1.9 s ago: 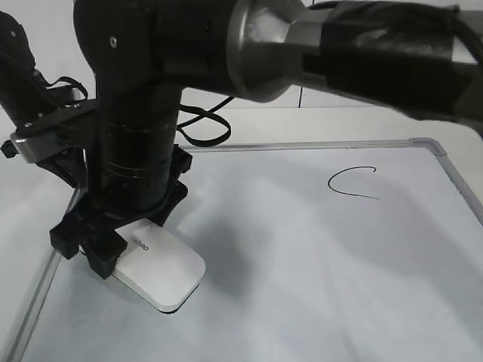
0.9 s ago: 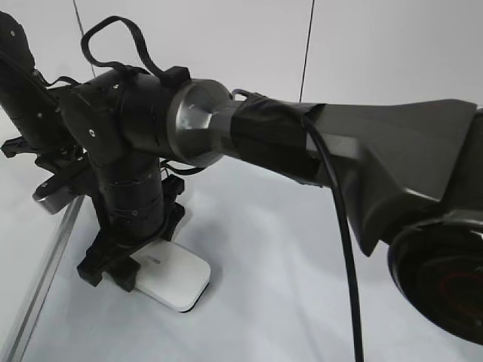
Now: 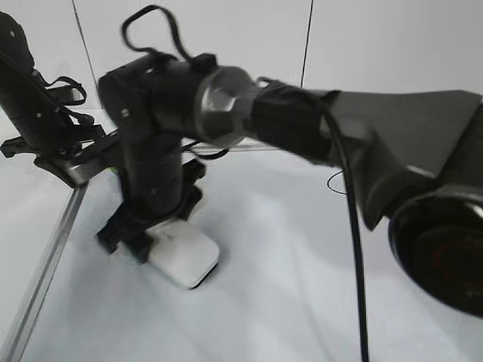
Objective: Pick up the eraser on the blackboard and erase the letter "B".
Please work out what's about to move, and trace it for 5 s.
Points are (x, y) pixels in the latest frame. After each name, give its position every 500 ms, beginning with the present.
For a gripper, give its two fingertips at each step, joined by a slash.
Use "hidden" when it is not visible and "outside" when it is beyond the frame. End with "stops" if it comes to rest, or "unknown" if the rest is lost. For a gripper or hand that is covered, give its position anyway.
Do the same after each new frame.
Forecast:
white board eraser: (179, 251) (125, 305) (182, 247) (187, 199) (263, 196) (417, 195) (478, 195) (474, 206) (469, 217) (466, 224) (462, 228)
robot's right gripper: (140, 262)/(173, 231) (74, 328)/(113, 286) (145, 253)/(179, 228) (150, 211)/(187, 189) (207, 197)/(245, 174) (381, 176)/(424, 166) (465, 172)/outside (448, 196)/outside (443, 213)/(481, 208) (443, 213)/(481, 208) (440, 214)/outside

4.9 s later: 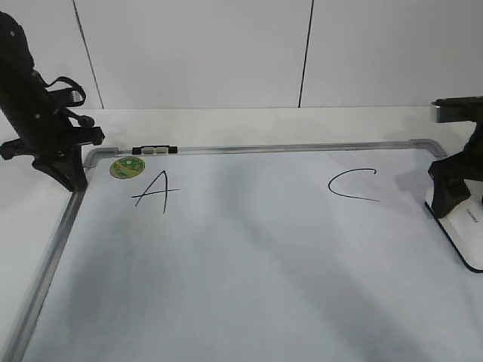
robot's left gripper: (103, 181)/(104, 181) (102, 182)/(104, 182) (100, 182)/(104, 182) (85, 171)/(105, 170) (62, 107)/(85, 108) outside/(27, 14) outside outside stops
robot's right gripper: (440, 214)/outside (450, 198)/outside (445, 138)/outside (442, 138)/outside (452, 107)/outside outside outside outside stops

